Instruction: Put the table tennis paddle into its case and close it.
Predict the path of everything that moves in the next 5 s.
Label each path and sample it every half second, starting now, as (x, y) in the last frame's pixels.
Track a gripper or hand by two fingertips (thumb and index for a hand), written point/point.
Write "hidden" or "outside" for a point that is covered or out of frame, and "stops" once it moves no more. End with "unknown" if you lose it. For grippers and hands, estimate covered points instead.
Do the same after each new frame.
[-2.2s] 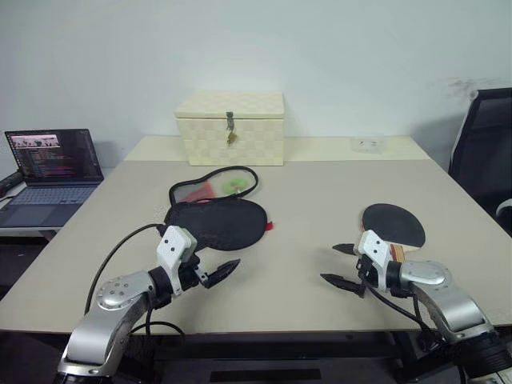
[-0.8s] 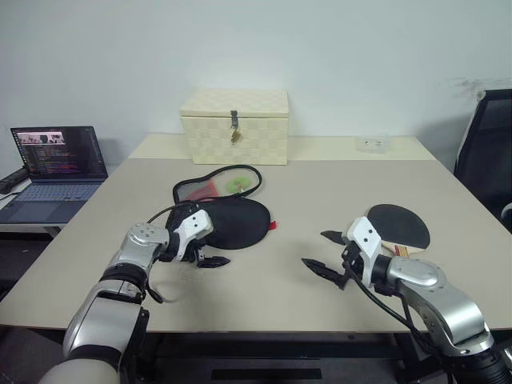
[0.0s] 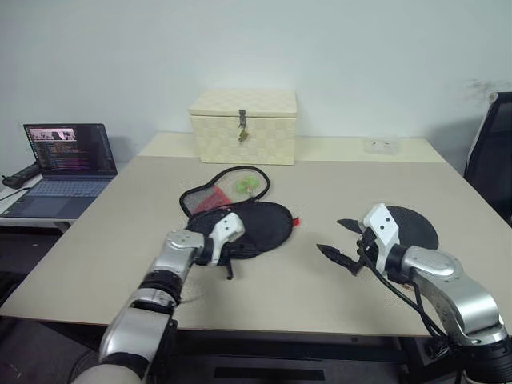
black and red paddle case: (238, 213) (254, 219) (260, 222) (262, 222) (262, 222) (262, 222) (261, 221) (261, 220) (272, 223) (283, 225) (299, 227)
table tennis paddle: (407, 238) (403, 237) (397, 235) stops
green zipper pull ring: (246, 185) (247, 189) (244, 192) (246, 192) (246, 192) (246, 192) (245, 192) (244, 192) (249, 194) (255, 196) (265, 199)
left gripper: (258, 249)/(260, 254) (267, 240)/(272, 251) (258, 227)/(265, 245) (221, 222)/(233, 245) (210, 223)/(223, 246) (209, 223)/(222, 246) (209, 222)/(223, 246) (210, 222)/(223, 245) (219, 222)/(232, 246) (228, 222)/(241, 247) (237, 225)/(251, 251)
right gripper: (336, 221)/(316, 244) (335, 232)/(316, 253) (331, 238)/(311, 255) (317, 241)/(296, 257) (299, 237)/(279, 255) (278, 234)/(261, 252) (266, 244)/(254, 260) (247, 254)/(244, 259) (278, 253)/(275, 258) (309, 252)/(307, 257) (344, 248)/(342, 253)

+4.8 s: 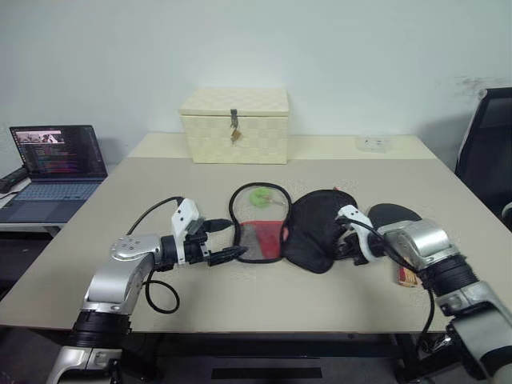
black and red paddle case: (294, 226) (306, 229) (298, 220) (302, 222) stops
table tennis paddle: (399, 234) (399, 234) (398, 234) (399, 234) (400, 234) (398, 234) (396, 233) (392, 228) (387, 177) (325, 200) (326, 204)
green zipper pull ring: (261, 198) (270, 201) stops
left gripper: (234, 223)/(248, 249) (242, 228)/(254, 255) (242, 228)/(255, 255) (247, 227)/(260, 254) (253, 227)/(265, 255) (256, 226)/(267, 254) (253, 226)/(265, 254) (252, 228)/(263, 255) (251, 228)/(263, 255) (250, 227)/(263, 254) (246, 223)/(259, 251)
right gripper: (334, 250)/(331, 254) (360, 246)/(358, 250) (354, 228)/(353, 233) (362, 219)/(358, 230) (390, 213)/(378, 232) (408, 235)/(388, 251) (404, 245)/(387, 250) (402, 243)/(390, 246) (398, 197)/(386, 201) (338, 217)/(328, 219) (340, 220)/(329, 223)

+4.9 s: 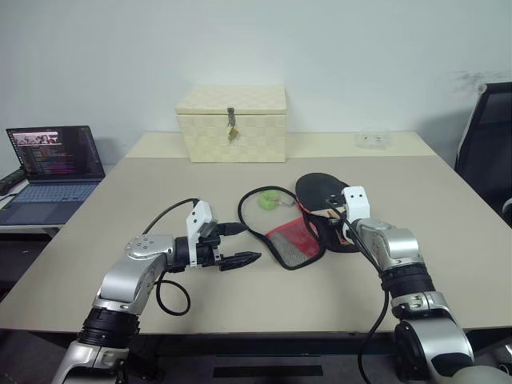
black and red paddle case: (302, 222) (302, 222) (302, 222) (302, 222) (304, 222) (306, 221) (322, 215) (330, 213) (334, 214) (330, 214) (335, 215)
table tennis paddle: (326, 204) (328, 206) (329, 208) (331, 210) (332, 210) (334, 211) (332, 211) (328, 210) (332, 210) (328, 210) (334, 212)
left gripper: (249, 226)/(262, 254) (235, 208)/(250, 235) (234, 203)/(248, 231) (234, 208)/(248, 234) (233, 228)/(238, 235) (257, 231)/(259, 234) (301, 202)/(304, 205) (294, 194)/(296, 196) (252, 206)/(254, 208) (251, 204)/(253, 206) (246, 207)/(248, 210)
right gripper: (339, 219)/(329, 222) (342, 221)/(331, 224) (345, 222)/(333, 226) (341, 206)/(321, 219) (347, 204)/(325, 221) (350, 218)/(328, 238) (364, 223)/(342, 244) (374, 215)/(353, 225) (358, 223)/(347, 214) (346, 227)/(339, 218) (350, 226)/(347, 221)

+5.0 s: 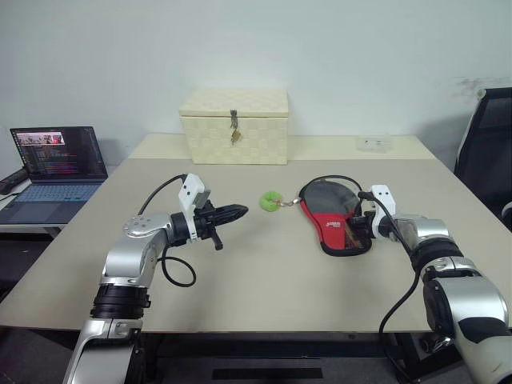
black and red paddle case: (335, 215) (333, 216) (328, 216) (325, 215) (318, 216) (292, 227) (281, 255) (292, 265) (298, 268) stops
table tennis paddle: (334, 212) (332, 212) (327, 212) (323, 212) (316, 213) (293, 223) (283, 247) (292, 258) (298, 261) stops
green zipper pull ring: (271, 202) (271, 201) (267, 201) (263, 202) (259, 203) (250, 204) (248, 207) (254, 213) (255, 216) stops
left gripper: (246, 207)/(248, 210) (248, 210)/(250, 212) (249, 210)/(250, 212) (248, 210)/(249, 212) (244, 218)/(246, 221) (241, 250)/(243, 253) (241, 272)/(242, 275) (243, 279)/(244, 282) (245, 282)/(247, 285) (245, 275)/(247, 278) (244, 265)/(246, 268)
right gripper: (350, 226)/(347, 221) (352, 226)/(348, 221) (346, 226)/(342, 222) (341, 228)/(338, 224) (332, 230)/(328, 226) (299, 244)/(296, 241) (289, 271)/(287, 267) (305, 280)/(303, 277) (315, 282)/(312, 278) (314, 268)/(307, 271) (311, 249)/(300, 261)

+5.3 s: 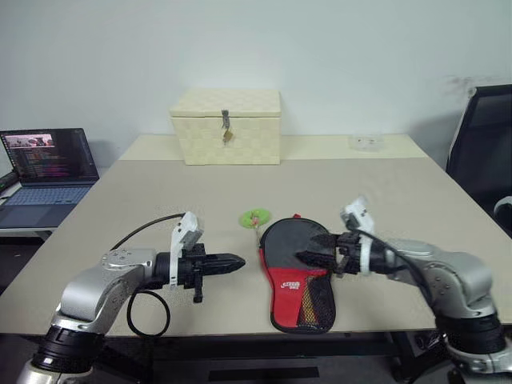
black and red paddle case: (298, 273) (299, 273) (300, 273) (299, 273) (298, 273) (297, 273) (301, 276) (303, 278) stops
table tennis paddle: (298, 263) (300, 263) (300, 263) (300, 263) (299, 263) (298, 263) (303, 267) (305, 268) (306, 269) stops
green zipper pull ring: (255, 218) (257, 217) (259, 216) (263, 214) (267, 208) (270, 202) (287, 203) (305, 208) (320, 214) (329, 218) (336, 223)
white handheld controller: hidden hidden hidden hidden hidden hidden (36, 149) (62, 159) (70, 168) (68, 177) (59, 191)
left gripper: (243, 259)/(246, 262) (241, 226)/(256, 241) (250, 214)/(263, 221) (264, 221)/(267, 222) (265, 214)/(268, 216) (266, 207)/(270, 210) (283, 210)/(286, 212) (301, 215)/(304, 217) (315, 220)/(319, 223) (324, 225)/(328, 227) (332, 229)/(336, 231)
right gripper: (310, 238)/(295, 255) (297, 268)/(291, 270) (298, 268)/(293, 270) (297, 269)/(292, 270) (288, 270)/(283, 272) (279, 272)/(274, 274) (283, 280)/(278, 282) (286, 286)/(281, 288) stops
human hand: outside outside outside outside outside outside (46, 136)/(53, 141) (70, 152)/(80, 155) (74, 164)/(89, 165) (69, 175)/(88, 175) (59, 190)/(84, 188)

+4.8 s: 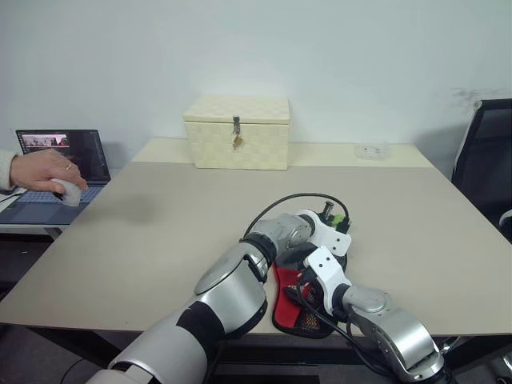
black and red paddle case: (307, 279) (306, 279) (298, 277) (300, 276) (305, 275) (304, 274) (299, 274) stops
table tennis paddle: (310, 270) (308, 270) (299, 267) (302, 266) (306, 265) (305, 265) (300, 265) stops
green zipper pull ring: (337, 222) (335, 225) (325, 224) (329, 222) (331, 218) (329, 216) (324, 216) stops
white handheld controller: (65, 190) (50, 192) hidden hidden hidden hidden hidden hidden hidden hidden hidden
left gripper: (332, 228)/(335, 230) (333, 230)/(336, 232) (320, 221)/(327, 229) (279, 198)/(301, 210) (262, 217)/(279, 238) (262, 222)/(278, 248) (260, 225)/(274, 252) (259, 226)/(272, 255) (266, 226)/(279, 255) (274, 226)/(288, 254) (281, 232)/(294, 259)
right gripper: (289, 287)/(284, 290) (287, 287)/(282, 289) (280, 285)/(275, 287) (288, 277)/(273, 305) (311, 261)/(298, 287) (319, 249)/(310, 266) (320, 240)/(315, 249) (319, 235)/(316, 240) (328, 236)/(317, 246) (336, 232)/(318, 246) (328, 219)/(322, 228)
human hand: (64, 191)/(86, 188) (51, 189)/(81, 188) outside outside outside outside outside outside outside outside outside

